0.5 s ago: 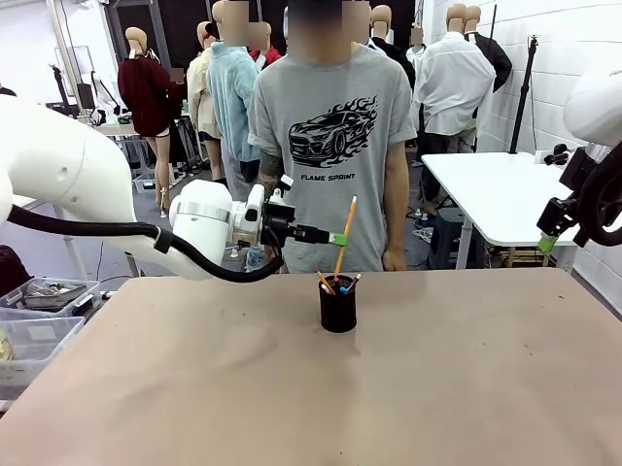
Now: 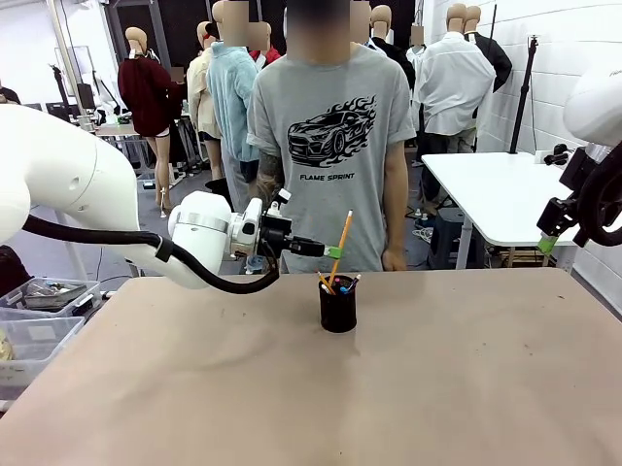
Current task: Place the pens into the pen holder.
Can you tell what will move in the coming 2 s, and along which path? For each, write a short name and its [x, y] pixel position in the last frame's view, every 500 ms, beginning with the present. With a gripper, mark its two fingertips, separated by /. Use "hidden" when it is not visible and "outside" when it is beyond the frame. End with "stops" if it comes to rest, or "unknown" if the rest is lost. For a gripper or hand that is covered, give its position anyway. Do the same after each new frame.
orange pencil: [339, 253] [336, 255] [337, 281] [337, 286] [337, 286]
robot's left gripper: [342, 254]/[342, 254] [339, 256]/[339, 255] [338, 253]/[336, 249] [285, 230]/[278, 222] [166, 248]/[148, 233]

